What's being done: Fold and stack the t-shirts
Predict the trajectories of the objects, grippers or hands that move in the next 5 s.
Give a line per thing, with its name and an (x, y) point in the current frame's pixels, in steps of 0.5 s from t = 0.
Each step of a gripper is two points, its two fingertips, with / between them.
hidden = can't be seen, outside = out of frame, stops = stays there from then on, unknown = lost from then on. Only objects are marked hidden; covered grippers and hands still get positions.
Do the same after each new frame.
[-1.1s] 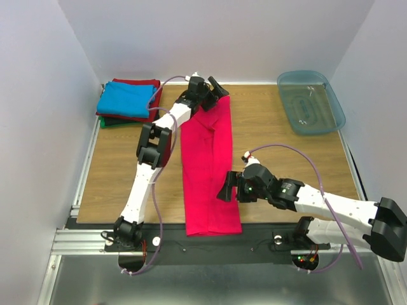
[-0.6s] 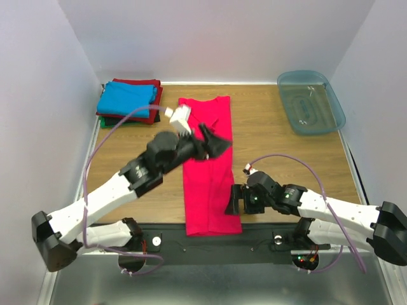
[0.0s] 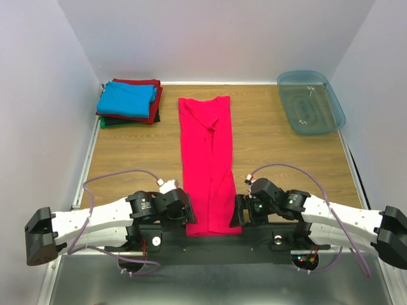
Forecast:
pink t-shirt: (208, 166) (208, 166) (208, 165) (207, 154) (206, 146) (206, 140) (206, 140) (206, 140) (206, 141) (212, 150) (212, 138)
robot's left gripper: (179, 227)/(197, 221) (188, 234)/(191, 233) (192, 228)/(192, 228) (191, 197)/(191, 197) (186, 159)/(186, 159) (185, 146)/(185, 146) (176, 149)/(194, 140) (176, 181)/(193, 172) (188, 178)/(188, 178) (191, 185)/(191, 185) (190, 147)/(190, 147)
robot's right gripper: (230, 228)/(246, 227) (230, 231)/(240, 231) (235, 229)/(235, 229) (224, 195)/(224, 195) (229, 155)/(229, 155) (228, 144)/(229, 144) (219, 144)/(237, 146) (228, 176)/(239, 179) (230, 178)/(230, 178) (240, 188)/(240, 188) (240, 143)/(240, 143)

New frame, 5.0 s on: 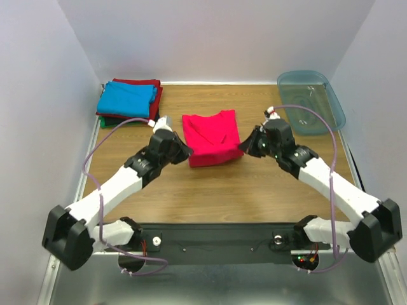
pink t-shirt: (212, 139) (212, 133) (211, 131) (211, 130) (213, 129) (187, 121) (154, 96) (138, 78) (128, 81) (117, 100) (118, 104)
robot's left gripper: (191, 150)/(191, 150) (187, 118)/(187, 118) (178, 118)/(193, 110) (179, 133)/(195, 127) (194, 125)/(194, 125) (169, 111)/(169, 112) (151, 81)/(151, 81) (135, 64)/(135, 64) (120, 62)/(121, 62) (100, 66)/(119, 70) (147, 62)/(172, 60)
robot's right gripper: (240, 146)/(240, 146) (237, 112)/(237, 112) (230, 108)/(244, 114) (239, 138)/(254, 141) (251, 154)/(266, 158) (254, 163)/(270, 168) (257, 164)/(274, 168) (258, 163)/(276, 168) (259, 164)/(277, 169) (259, 163)/(277, 169) (260, 161)/(277, 167)

